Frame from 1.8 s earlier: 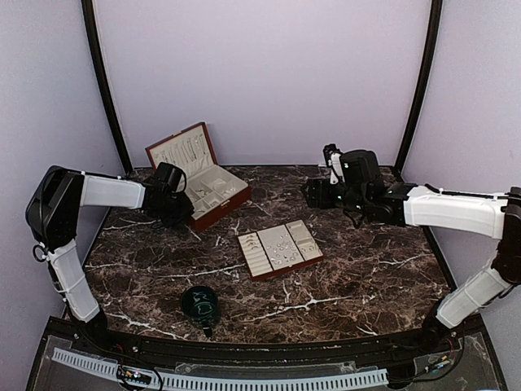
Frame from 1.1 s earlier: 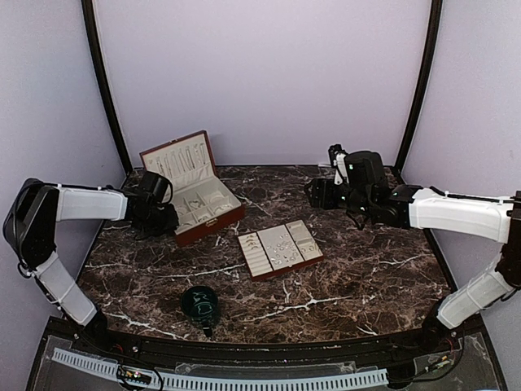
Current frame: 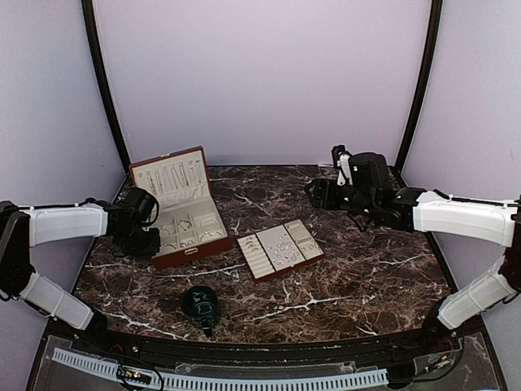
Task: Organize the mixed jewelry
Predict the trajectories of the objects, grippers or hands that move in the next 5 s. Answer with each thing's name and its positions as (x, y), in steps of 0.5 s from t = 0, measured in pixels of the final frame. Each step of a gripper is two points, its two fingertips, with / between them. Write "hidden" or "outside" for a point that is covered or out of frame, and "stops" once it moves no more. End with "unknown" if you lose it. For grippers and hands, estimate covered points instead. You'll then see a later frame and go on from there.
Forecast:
brown jewelry box with open lid: (180, 209) (192, 214) (225, 214) (252, 213) stops
flat ring and earring tray: (280, 249) (280, 249) (308, 254) (331, 257) stops
thin pendant necklace: hidden hidden hidden (140, 243) hidden hidden hidden hidden hidden (177, 212) (204, 209)
robot's left gripper: (148, 250)/(154, 250) (157, 256)/(163, 257) (189, 249)/(194, 250) (205, 246)/(222, 248) (150, 236)/(164, 232) (139, 243)/(145, 240) (141, 242)/(145, 240) (145, 237)/(147, 236) (147, 228)/(148, 228) (172, 206)/(173, 206) (210, 199)/(210, 199)
robot's right gripper: (306, 188)/(330, 189) (306, 189)/(330, 190) (306, 188)/(329, 189) (308, 187)/(331, 188) (310, 183)/(333, 185) (310, 185)/(333, 187) (310, 186)/(333, 187) (309, 188)/(333, 189) (309, 186)/(332, 187) (290, 188)/(308, 186) (242, 208)/(257, 199)

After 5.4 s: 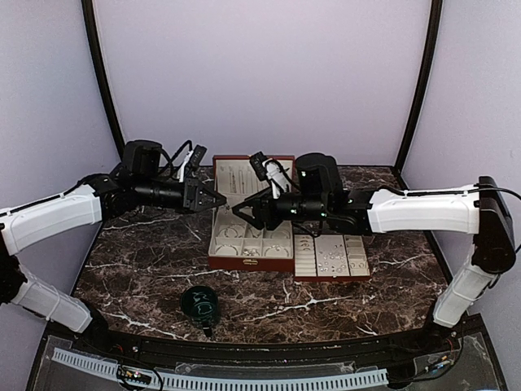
thin pendant necklace: (227, 206) (233, 209) (233, 210) (233, 211) (234, 211) (234, 212) (234, 211) (241, 205) (250, 197) (256, 189) (256, 190)
robot's left gripper: (225, 201)/(225, 201) (233, 202)/(233, 202) (232, 202)/(232, 202) (232, 202)/(232, 202) (233, 203)/(233, 203) (233, 204)/(233, 204) (233, 204)/(233, 204) (226, 202)/(231, 201) (228, 195)/(235, 197) (246, 194)/(251, 197) (251, 185)/(254, 187)
robot's right gripper: (233, 211)/(244, 203) (234, 210)/(238, 207) (238, 206)/(238, 206) (238, 209)/(242, 206) (236, 216)/(240, 213) (234, 217)/(237, 214) (232, 212)/(232, 211) (243, 198)/(243, 198) (252, 186)/(252, 186) (257, 179)/(257, 178) (256, 181)/(257, 181)

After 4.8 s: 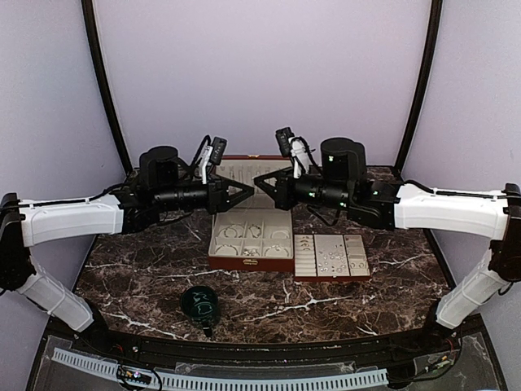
thin pendant necklace: (256, 190) (256, 190) (257, 191) (259, 191) (261, 193) (263, 196) (263, 205) (261, 218) (259, 230) (258, 235) (258, 235)
robot's left gripper: (249, 189)/(253, 191) (253, 185)/(255, 186) (256, 188)/(257, 188) (260, 189)/(261, 190) (262, 192)/(263, 193) (264, 195)/(265, 195) (262, 199)/(262, 199) (258, 205)/(258, 205) (258, 225)/(258, 225) stops
robot's right gripper: (256, 180)/(257, 180) (257, 181)/(257, 181) (257, 181)/(258, 181) (258, 180)/(258, 180) (260, 180)/(260, 180) (261, 182)/(261, 182) (268, 181)/(268, 180) (271, 192)/(271, 192) (273, 223)/(281, 220) (266, 228)/(270, 226) (260, 240)/(263, 239)

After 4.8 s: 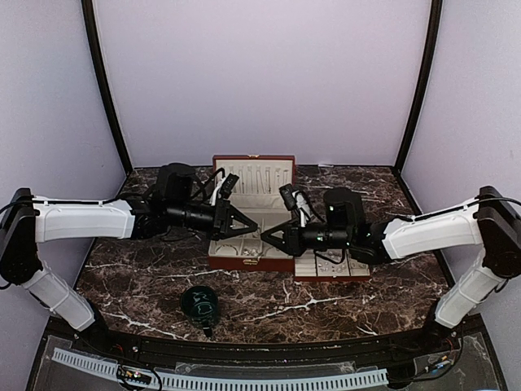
robot's right gripper: (262, 237)/(264, 235) (257, 240)/(259, 238) (251, 244)/(254, 242) (249, 243)/(251, 242) (248, 241)/(251, 239) (248, 247)/(250, 245) (248, 248)/(251, 246) (260, 239)/(263, 236) (265, 236)/(269, 234) (261, 239)/(265, 236) (258, 239)/(261, 237)

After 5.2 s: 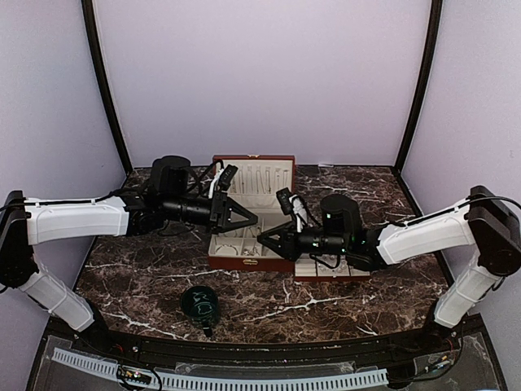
thin pendant necklace: (257, 233) (257, 233) (256, 233) (256, 252) (257, 284) (257, 302) stops
robot's left gripper: (256, 221)/(256, 221) (256, 221)/(256, 221) (255, 223)/(255, 222) (254, 232)/(254, 232) (256, 273)/(256, 274) (253, 285)/(253, 286) stops
robot's right gripper: (258, 239)/(261, 237) (256, 239)/(258, 237) (256, 233)/(260, 230) (265, 240)/(269, 237) (279, 268)/(284, 265) (268, 287)/(272, 283) (257, 292)/(259, 288) (257, 296)/(260, 293) (256, 301)/(259, 298) (253, 301)/(256, 298) (251, 298)/(252, 295)

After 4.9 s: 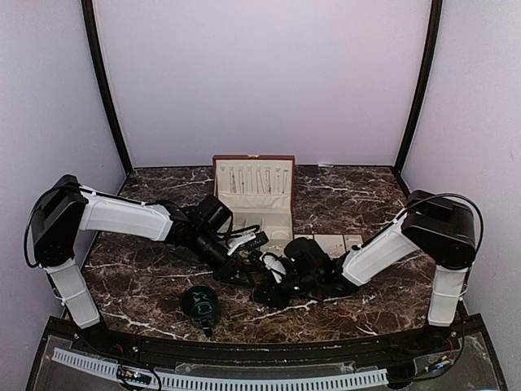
brown jewelry box with open lid: (252, 213) (252, 213) (252, 213) (252, 213) (252, 213) (252, 213) (252, 213) (248, 221) (251, 235) (253, 239) (253, 239)
thin pendant necklace: (257, 302) (254, 285) (272, 239) (278, 214) (275, 203) (272, 192) (276, 193) (280, 196) (280, 202) (276, 203) (270, 201)
robot's left gripper: (253, 286)/(253, 286) (250, 275)/(250, 276) (239, 238)/(247, 245) (202, 194)/(219, 193) (200, 194)/(219, 191) (202, 183)/(215, 182) (213, 178)/(220, 178) (218, 180)/(220, 180) (226, 190)/(230, 190) (215, 189)/(232, 190) (215, 183)/(226, 192)
robot's right gripper: (251, 299)/(253, 296) (259, 274)/(259, 274) (274, 220)/(274, 220) (278, 170)/(278, 170) (274, 170)/(274, 169) (274, 169)/(274, 169) (279, 169)/(279, 169) (278, 169)/(279, 169) (277, 169)/(278, 169) (272, 173)/(272, 173) (270, 173)/(270, 173)

